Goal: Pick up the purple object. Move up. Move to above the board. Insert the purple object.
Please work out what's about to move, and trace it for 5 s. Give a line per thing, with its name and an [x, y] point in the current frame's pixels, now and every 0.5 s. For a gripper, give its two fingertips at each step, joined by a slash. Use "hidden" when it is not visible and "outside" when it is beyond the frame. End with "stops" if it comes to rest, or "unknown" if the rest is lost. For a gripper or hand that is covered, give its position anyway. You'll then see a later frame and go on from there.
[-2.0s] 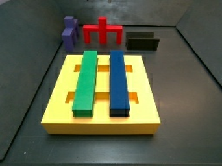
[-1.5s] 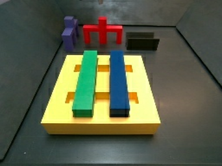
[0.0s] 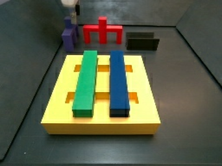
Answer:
purple three-legged block: [70, 34] [70, 34] [70, 34] [70, 34] [71, 34] [71, 34] [70, 33] [68, 24] [65, 8] hidden hidden
robot gripper: [75, 17]/[74, 24] [74, 18]/[72, 24] [72, 20]/[70, 25] [71, 22]/[69, 26] [71, 22]/[69, 26] [71, 22]/[69, 26] [70, 21]/[68, 25] [69, 15]/[68, 19] outside outside outside

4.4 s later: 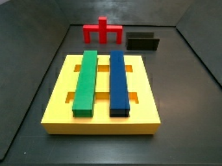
purple three-legged block: hidden hidden hidden [115, 1] [109, 1] [104, 4] [103, 25] [102, 55] [105, 63] [106, 66] [103, 64]
robot gripper: outside outside outside outside outside outside outside [89, 42]/[114, 42] [93, 51]/[116, 51] [94, 55]/[117, 54] [91, 54]/[115, 53]

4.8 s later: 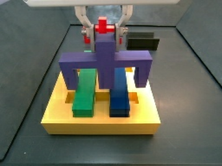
purple three-legged block: [106, 63] [99, 66] [99, 69] [98, 71] [101, 76] [102, 80] [101, 81] [101, 81] [102, 79] stops
robot gripper: [93, 52]/[117, 52] [87, 55]/[111, 55] [87, 59]/[110, 58] [87, 62]/[110, 62] [90, 67]/[112, 67] [92, 71]/[113, 72] [90, 73]/[111, 73] [90, 73]/[111, 73] [92, 70]/[114, 71] stops

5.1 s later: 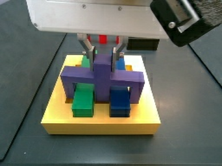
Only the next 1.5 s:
purple three-legged block: [102, 80] [101, 80] [102, 84] [101, 88]
robot gripper: [92, 71]/[113, 72] [90, 72]/[112, 73] [91, 77]/[113, 77] [91, 82]/[112, 82]

